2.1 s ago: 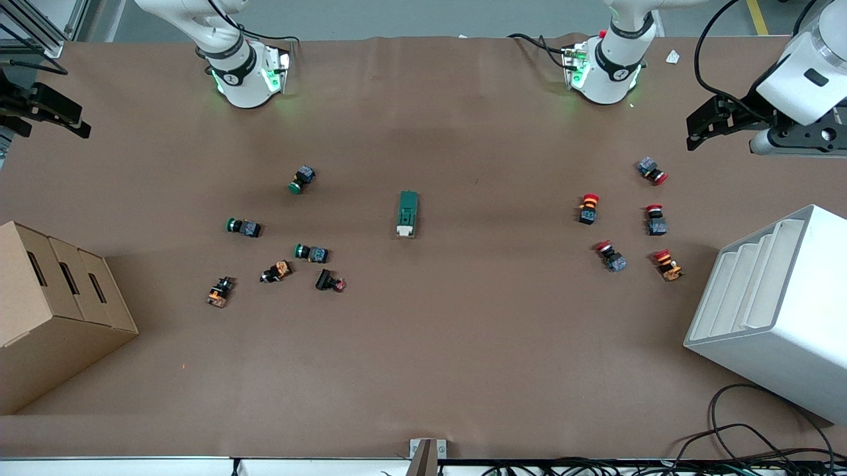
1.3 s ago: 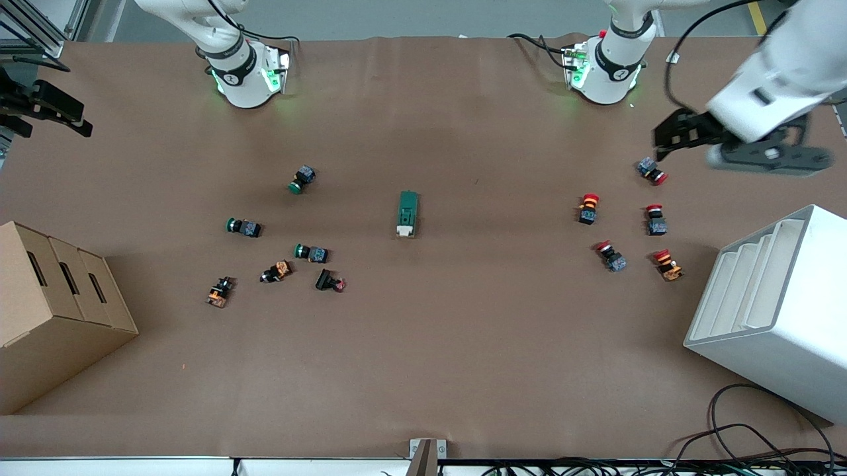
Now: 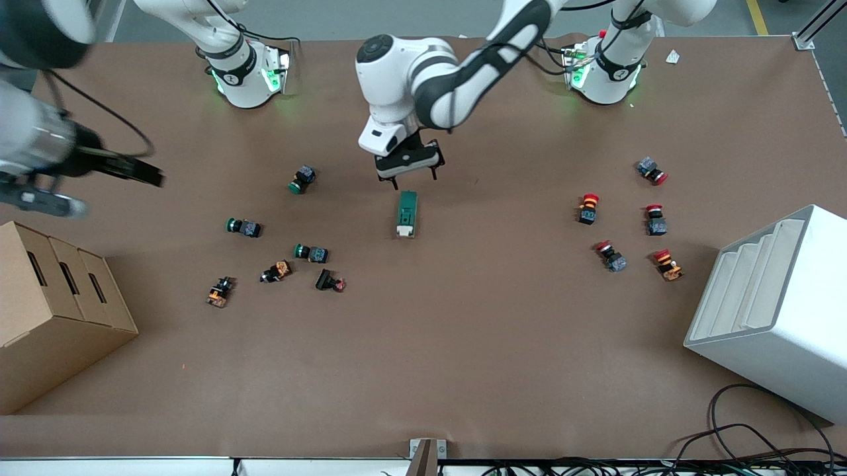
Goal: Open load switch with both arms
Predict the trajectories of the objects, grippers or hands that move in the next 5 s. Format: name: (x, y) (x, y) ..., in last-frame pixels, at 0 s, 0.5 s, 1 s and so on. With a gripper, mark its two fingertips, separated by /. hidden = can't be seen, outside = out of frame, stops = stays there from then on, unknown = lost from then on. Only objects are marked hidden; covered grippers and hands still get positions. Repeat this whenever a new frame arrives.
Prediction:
robot's left gripper: (397, 187)/(432, 177) (392, 188)/(424, 181) (392, 190)/(424, 189) (393, 195)/(424, 196) stops
robot's right gripper: (114, 169)/(161, 181) (242, 186)/(275, 215) (331, 203)/(349, 238) (382, 207)/(395, 240) (383, 210)/(395, 243) (389, 209)/(400, 241) (392, 199)/(403, 231) (393, 179)/(405, 211) (394, 168)/(406, 199) stops

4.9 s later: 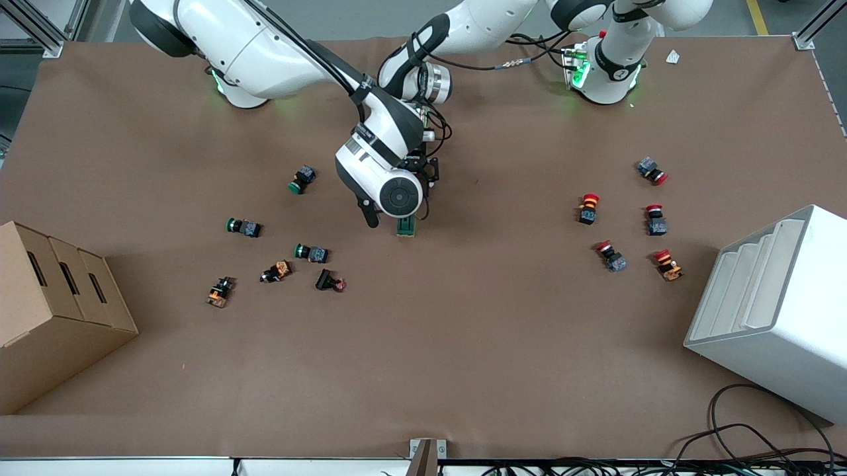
robot's left gripper: (395, 196)/(426, 197) (395, 196)/(426, 197) (395, 196)/(426, 197) (391, 193)/(423, 189) (373, 186)/(407, 175) (423, 210)/(465, 192) (536, 221)/(585, 203) (641, 208)/(696, 199) (683, 175)/(739, 171) (686, 144)/(744, 143) (689, 142)/(745, 146)
robot's right gripper: (392, 167)/(405, 198) (392, 168)/(405, 199) (368, 199)/(386, 231) (269, 248)/(303, 269) (157, 262)/(200, 268) (94, 244)/(143, 248) (82, 221)/(134, 226) (53, 196)/(105, 200) (41, 189)/(95, 193) (37, 184)/(90, 187) (41, 175)/(93, 178)

